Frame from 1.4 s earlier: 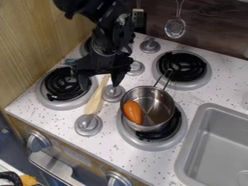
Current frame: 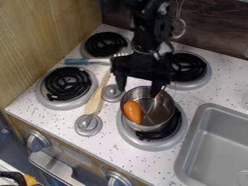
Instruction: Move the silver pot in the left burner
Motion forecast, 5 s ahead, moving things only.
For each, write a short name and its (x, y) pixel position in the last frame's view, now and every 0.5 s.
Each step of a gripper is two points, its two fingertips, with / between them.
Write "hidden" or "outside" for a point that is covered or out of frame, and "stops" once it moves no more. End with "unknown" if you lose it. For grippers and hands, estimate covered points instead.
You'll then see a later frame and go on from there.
silver pot: (148, 107) (148, 107) (148, 107) (148, 107) (152, 108) (158, 107) (149, 98) (124, 83) (95, 72) (79, 72) (74, 77)
orange toy carrot: (133, 111) (133, 111) (133, 111) (133, 111) (137, 113) (146, 113) (139, 105) (115, 91) (86, 80) (70, 80) (66, 82)
black robot gripper: (121, 91)/(153, 97) (123, 89)/(150, 98) (124, 88)/(147, 99) (125, 93)/(145, 104) (129, 101)/(141, 108) (132, 104)/(137, 106) (122, 97)/(127, 99) (100, 83)/(105, 84) (75, 71)/(80, 72) (60, 71)/(65, 72) (55, 74)/(62, 76)

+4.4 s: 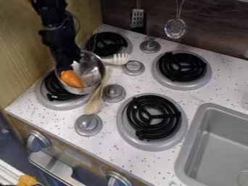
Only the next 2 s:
silver pot: (80, 71) (75, 76) (73, 79) stops
orange toy carrot: (72, 79) (66, 83) (65, 82) (77, 81) (78, 80)
black robot gripper: (61, 70)/(66, 71) (56, 74)/(62, 76) (52, 73)/(63, 77) (47, 63)/(68, 73) (57, 61)/(87, 69)

